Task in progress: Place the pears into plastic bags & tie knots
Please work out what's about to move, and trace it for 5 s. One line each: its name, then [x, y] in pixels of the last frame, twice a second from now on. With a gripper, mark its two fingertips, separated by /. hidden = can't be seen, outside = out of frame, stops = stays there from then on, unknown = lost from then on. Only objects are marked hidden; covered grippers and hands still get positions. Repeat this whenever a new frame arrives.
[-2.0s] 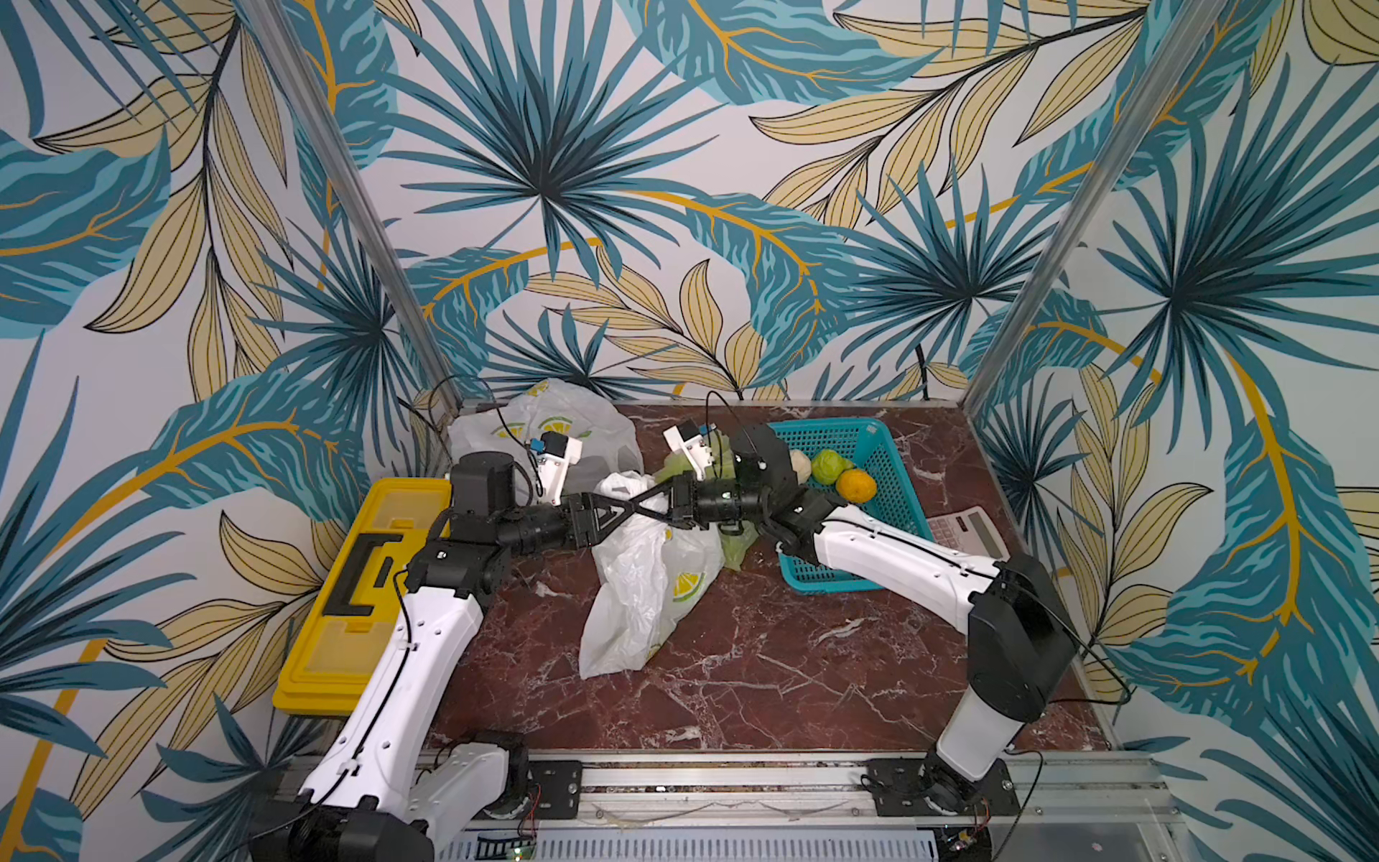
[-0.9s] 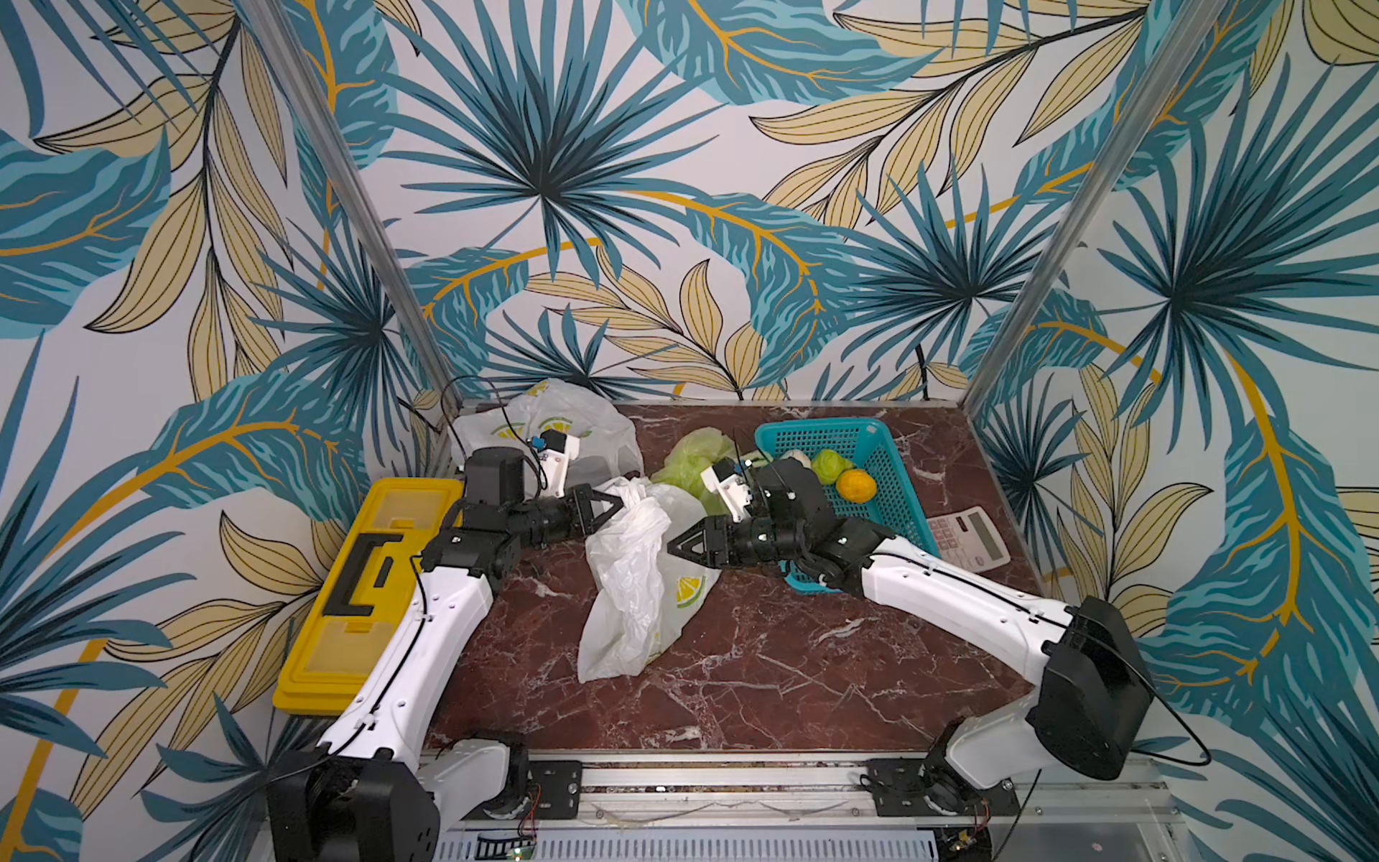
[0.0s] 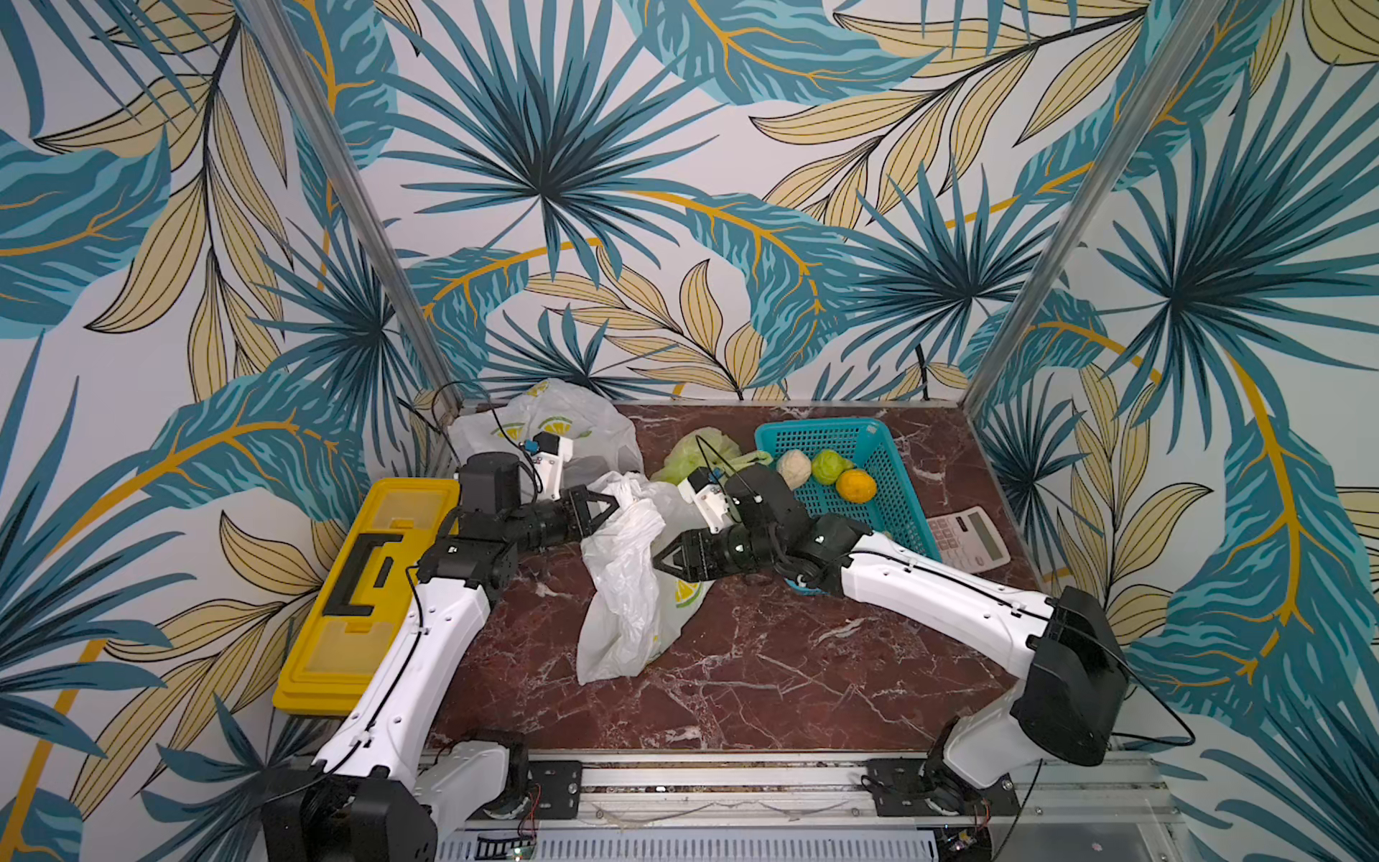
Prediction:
robot's left gripper: [617, 502]/[617, 502] [618, 505]/[618, 505] [618, 508]/[618, 508] [618, 513]/[618, 513] [618, 512]/[618, 512] [621, 514]/[621, 514] [616, 515]/[616, 515] [607, 509]/[607, 509] [592, 530]/[592, 530] [589, 545]/[589, 545] [589, 549]/[589, 549]
robot's right gripper: [654, 563]/[673, 561] [634, 555]/[657, 550] [657, 564]/[670, 560] [640, 555]/[661, 548] [620, 548]/[645, 543] [618, 536]/[624, 535] [661, 553]/[661, 553] [686, 552]/[687, 552] [706, 551]/[707, 551] [724, 552]/[724, 552] [721, 545]/[732, 546]

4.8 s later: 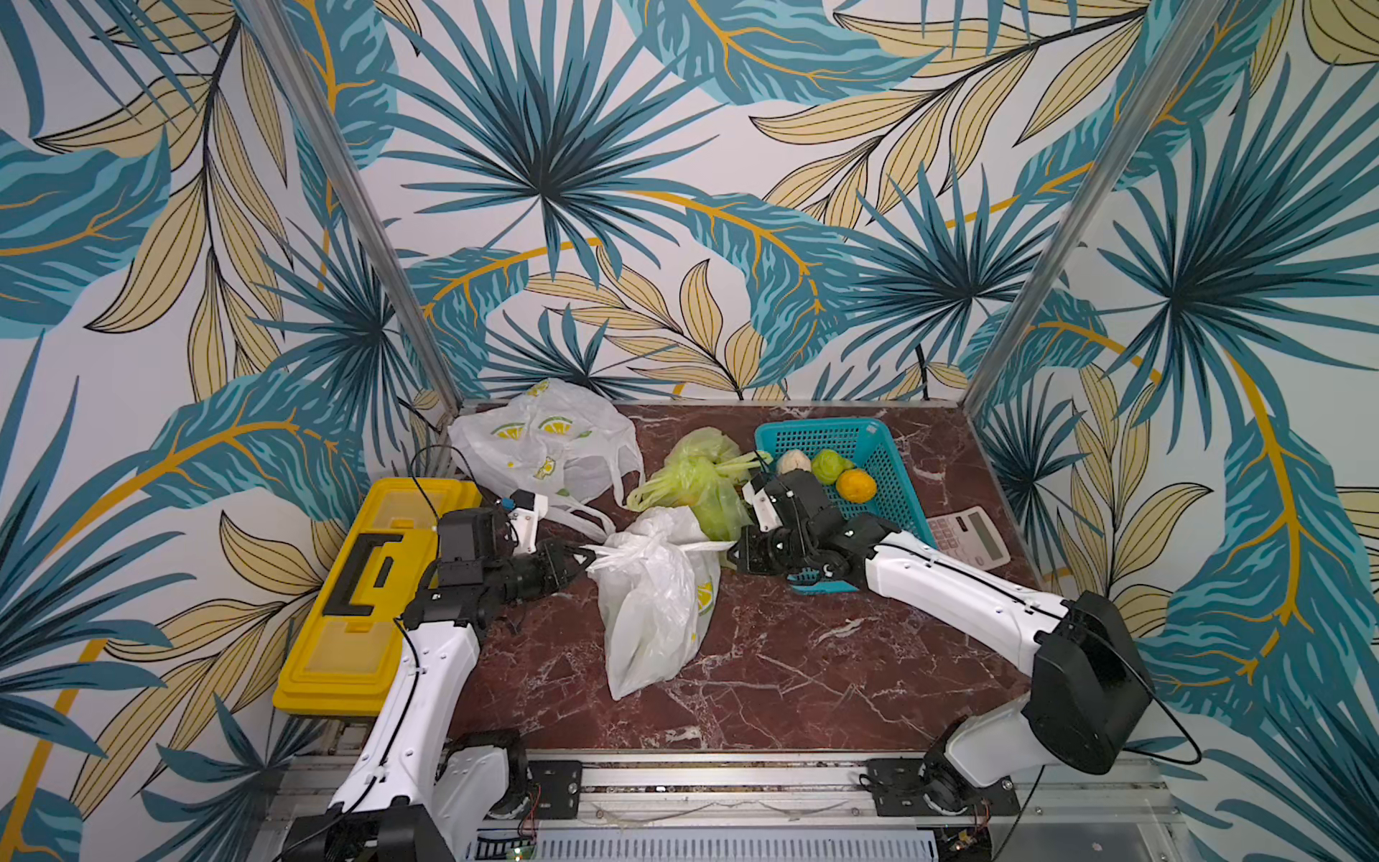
robot's left gripper: [592, 555]/[592, 555] [600, 548]/[600, 548] [605, 544]/[605, 544] [604, 534]/[604, 534] [603, 534]/[603, 534] [588, 557]/[588, 557] [578, 538]/[593, 532] [562, 512]/[585, 507] [560, 468]/[593, 462] [603, 489]/[631, 486] [597, 458]/[597, 458]
robot's right gripper: [730, 555]/[731, 555] [698, 527]/[729, 523] [669, 554]/[701, 543] [721, 575]/[745, 552] [698, 568]/[703, 561] [718, 567]/[718, 567] [706, 550]/[737, 537] [654, 571]/[672, 565] [673, 550]/[673, 550] [690, 566]/[713, 562] [668, 628]/[696, 619]

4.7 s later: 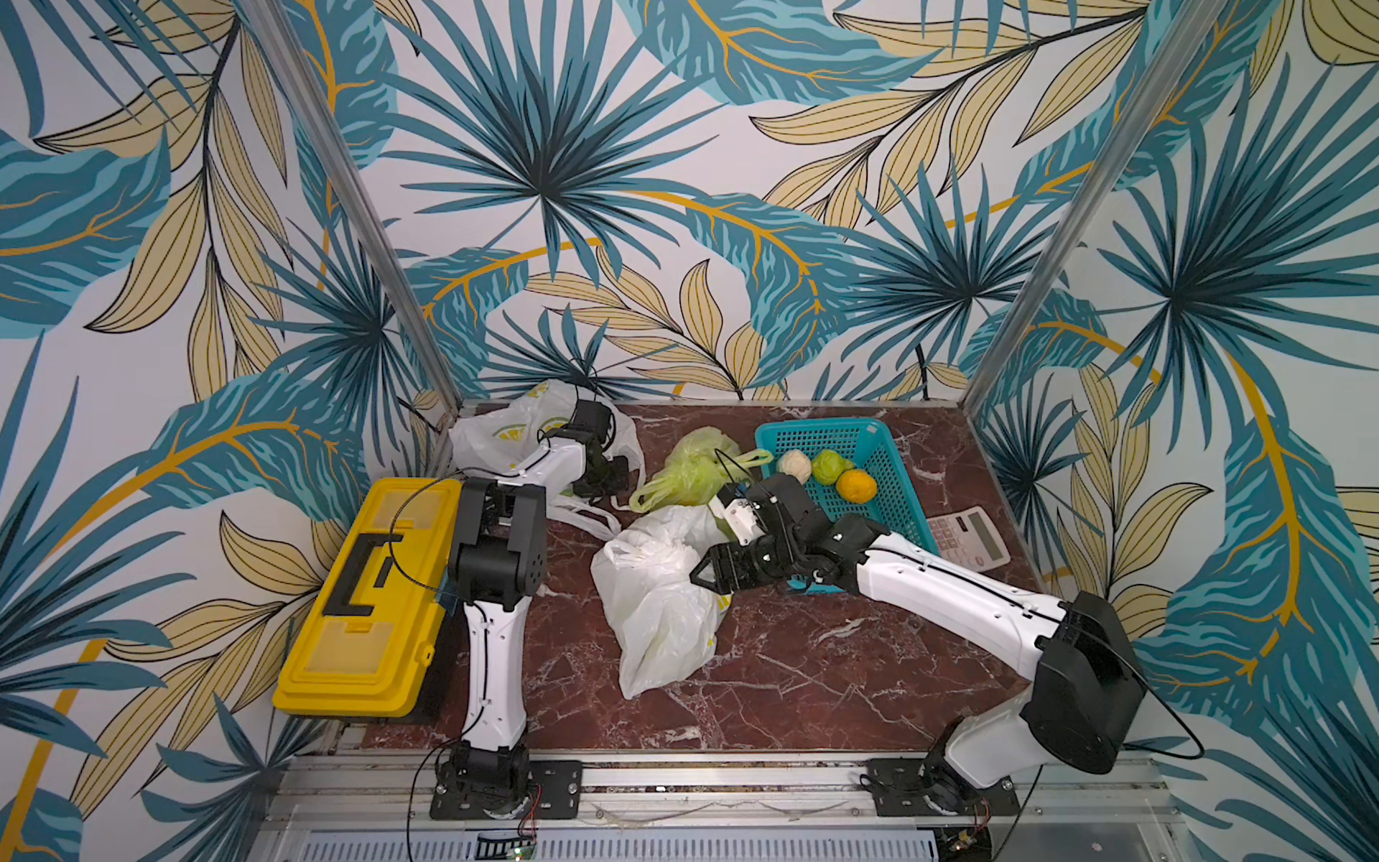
white plastic bag with knotted handles: [662, 593] [630, 565] [598, 538] [567, 511] [573, 509] [573, 509] hidden [573, 509] stops
white lemon-print plastic bag: [547, 444] [556, 417] [565, 389] [573, 362] [571, 392] [569, 442] [600, 516] [673, 567] [673, 585] [651, 577] [626, 558]
robot's left gripper: [615, 488]/[616, 488] [580, 394]/[580, 394] [544, 348]/[544, 348] [535, 340]/[535, 340] [561, 350]/[561, 350] [606, 393]/[606, 393] [599, 409]/[626, 410] [585, 446]/[622, 451] [628, 479]/[666, 486] [636, 483]/[655, 488] [609, 434]/[609, 434]
robot's right gripper: [691, 580]/[718, 575] [647, 632]/[676, 625] [573, 539]/[601, 533] [569, 515]/[597, 510] [624, 516]/[654, 513] [641, 436]/[668, 455] [661, 440]/[664, 442] [694, 463]/[696, 463] [692, 484]/[694, 484] [690, 489]/[693, 488] [751, 507]/[778, 513]

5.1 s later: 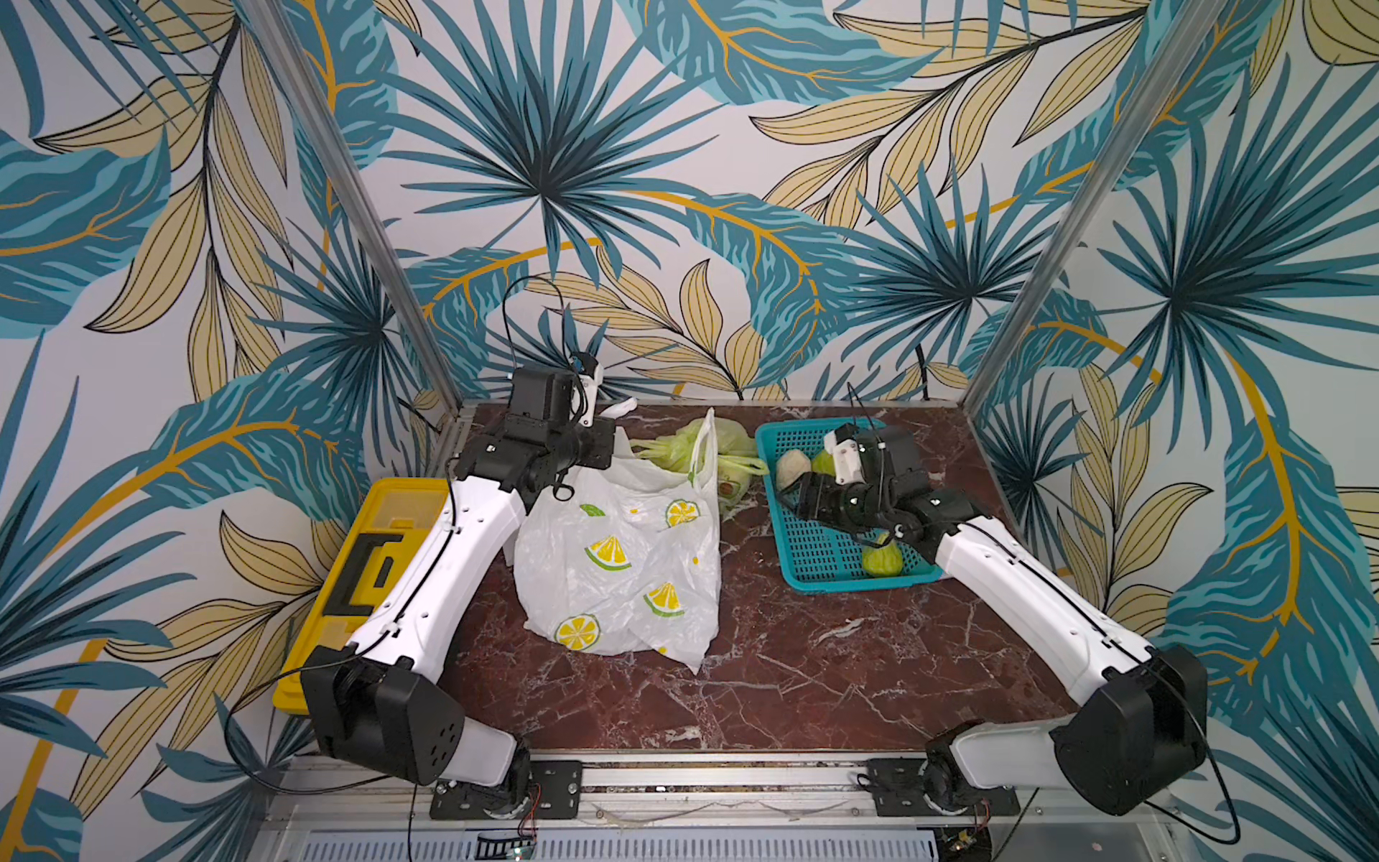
white lemon-print plastic bag: [621, 554] [637, 556] [653, 558] [655, 562] [668, 569] [656, 567] [644, 579] [661, 587] [669, 592] stops
orange pear: hidden hidden [853, 481] [836, 484] [773, 468] [674, 497] [666, 511] [674, 522] hidden hidden hidden
robot's left gripper: [608, 431]/[608, 431] [638, 439]/[638, 439] [644, 445]/[644, 445] [648, 453]/[648, 453] [657, 459]/[657, 459] [675, 452]/[675, 452] [679, 463]/[679, 463] [674, 465]/[674, 465] [656, 467]/[656, 467] stops
robot's right gripper: [779, 498]/[808, 507] [847, 485]/[884, 494] [845, 477]/[864, 483] [844, 480]/[862, 487] [773, 471]/[792, 473] [655, 515]/[671, 517] [653, 492]/[668, 497] [665, 524]/[692, 527] [703, 514]/[734, 517] [874, 535]/[917, 542] [877, 536]/[885, 538]

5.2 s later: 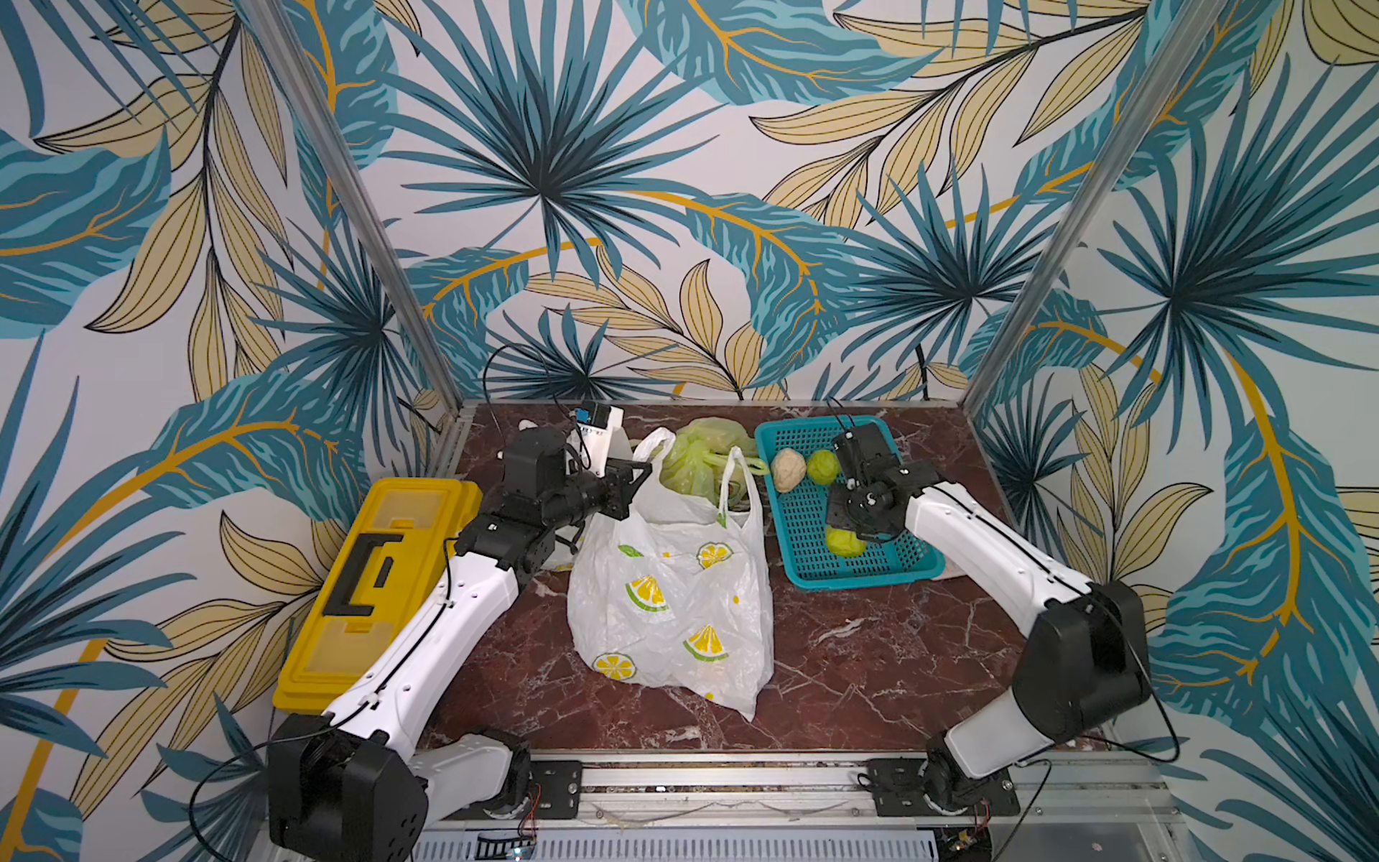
yellow-green pear: [845, 539] [679, 519] [672, 522] [661, 514] hidden hidden hidden hidden hidden hidden hidden
cream pear: [789, 468] hidden hidden [789, 468] [789, 469] [787, 474] [788, 455] [734, 475] [664, 515] hidden hidden
robot's right gripper: [842, 515]/[851, 516] [679, 496]/[687, 497] [670, 498]/[680, 500] [640, 516]/[665, 521] [771, 447]/[802, 455] [775, 459]/[806, 465] [788, 456]/[805, 459] [694, 457]/[711, 462] [661, 507]/[690, 512] [814, 440]/[849, 447] [816, 456]/[843, 459]

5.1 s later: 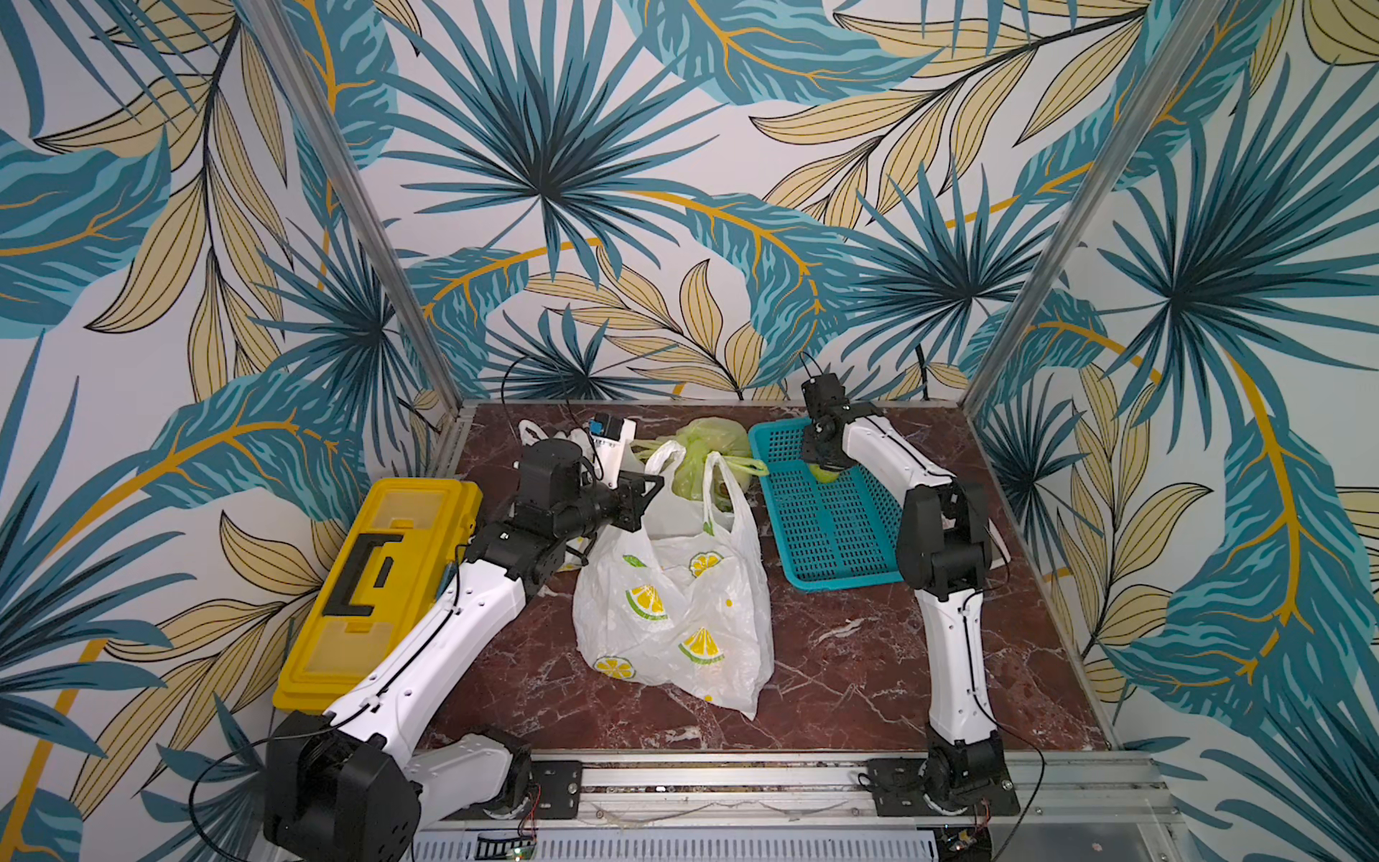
white lemon-print plastic bag: [674, 590] [674, 590] [674, 595] [674, 593] [674, 591] [692, 549] stops
green pear: [825, 465] [769, 457] [659, 524] hidden hidden hidden hidden hidden hidden hidden hidden
robot's left gripper: [664, 482]/[664, 482] [662, 484]/[662, 484] [661, 484]/[661, 484] [660, 483]/[660, 483] [648, 483]/[648, 483] [649, 465]/[649, 465] [664, 482]/[664, 482] [664, 491]/[664, 491] [620, 497]/[649, 508] [588, 473]/[645, 494] [639, 462]/[672, 491]
robot's right gripper: [817, 454]/[839, 456] [769, 443]/[785, 446] [653, 513]/[679, 518] [697, 476]/[727, 478] [702, 478]/[705, 478] [734, 448]/[740, 447] [728, 437]/[760, 431] [643, 447]/[667, 451] [632, 419]/[633, 419] [627, 424]/[629, 425] [627, 440]/[629, 440]

